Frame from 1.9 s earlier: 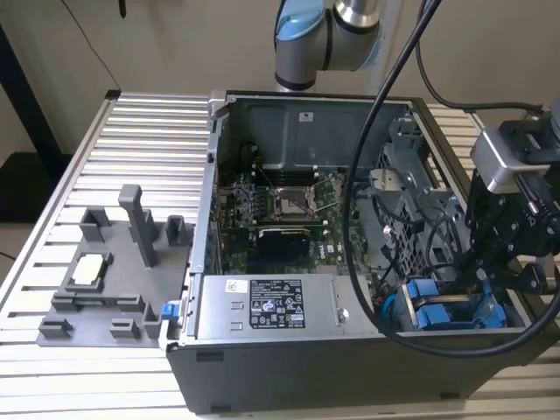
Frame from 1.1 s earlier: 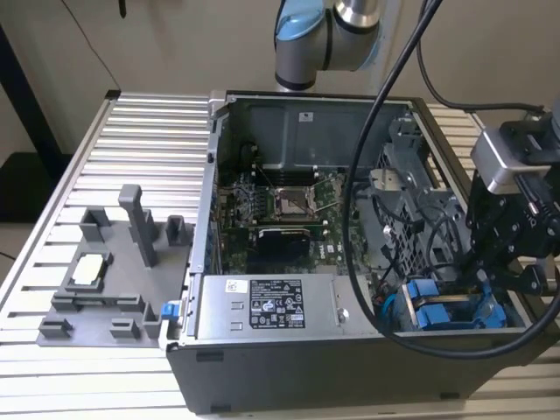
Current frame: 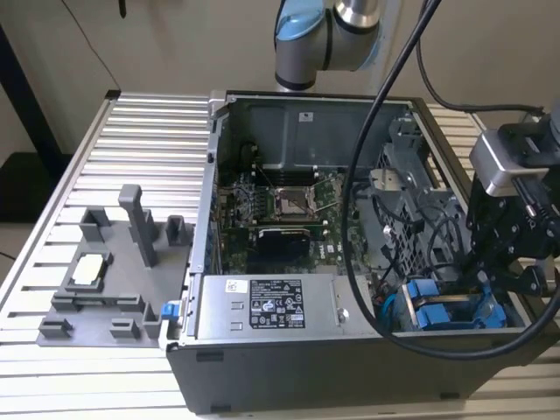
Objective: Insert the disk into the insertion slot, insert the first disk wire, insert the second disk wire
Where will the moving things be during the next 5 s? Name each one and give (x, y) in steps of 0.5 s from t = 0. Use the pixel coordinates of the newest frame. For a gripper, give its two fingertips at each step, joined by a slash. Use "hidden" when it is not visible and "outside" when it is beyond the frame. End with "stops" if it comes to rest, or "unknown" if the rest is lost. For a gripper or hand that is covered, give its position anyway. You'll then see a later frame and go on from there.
gripper: (448, 266)/(451, 272) (447, 268)/(449, 274) (445, 269)/(447, 275) (445, 269)/(447, 276) (448, 262)/(452, 273) (457, 251)/(461, 263) (464, 243)/(469, 254) (464, 242)/(469, 254) (460, 234)/(464, 245) (455, 224)/(459, 235) (447, 221)/(451, 232)

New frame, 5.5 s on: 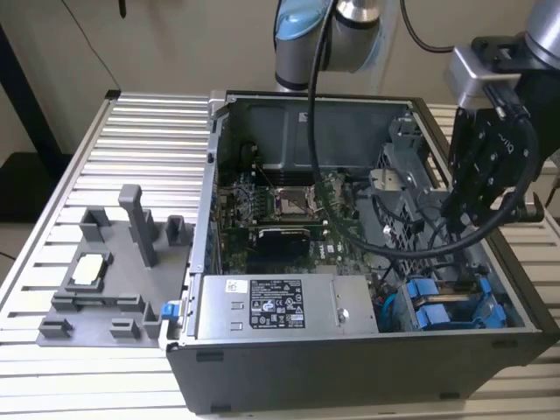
gripper: (433, 220)/(436, 231) (417, 218)/(421, 228) (405, 216)/(408, 227) (404, 217)/(407, 227) (401, 217)/(405, 228) (398, 217)/(403, 227) (396, 217)/(401, 228) (396, 218)/(401, 229) (395, 219)/(400, 230) (394, 221)/(399, 231) (396, 224)/(398, 229)

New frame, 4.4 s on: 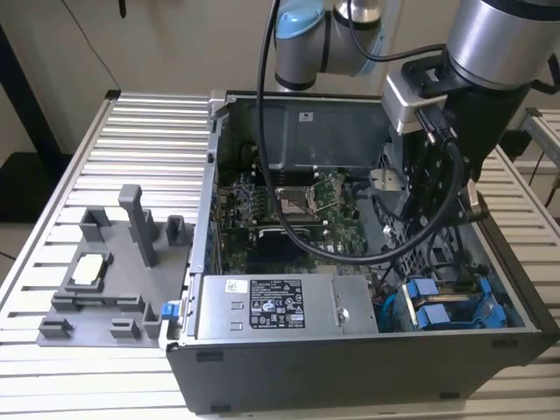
black disk cable with white tag: (395, 216) (394, 215) (394, 215) (396, 216) (397, 217) (399, 219) (405, 223) (409, 226) (413, 228) stops
gripper: (395, 220)/(399, 231) (395, 222)/(399, 231) (396, 225)/(398, 229) (396, 226)/(398, 229) (399, 231)/(401, 234) (403, 238)/(405, 242) (408, 245)/(410, 249) (414, 251)/(416, 255) (419, 254)/(421, 258) stops

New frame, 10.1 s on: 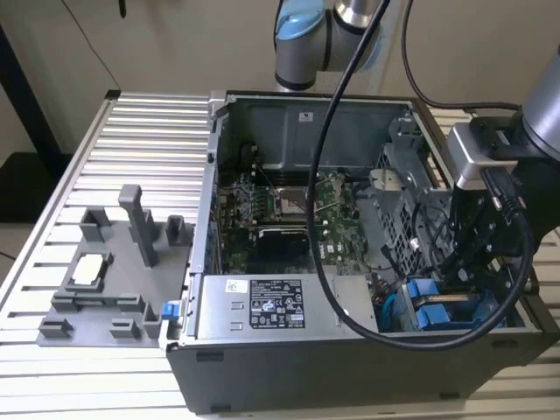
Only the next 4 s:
gripper: (431, 266)/(432, 270) (430, 267)/(431, 271) (430, 268)/(431, 272) (429, 269)/(430, 273) (429, 269)/(430, 274) (431, 262)/(434, 271) (438, 254)/(441, 263) (443, 246)/(446, 256) (444, 245)/(447, 254)

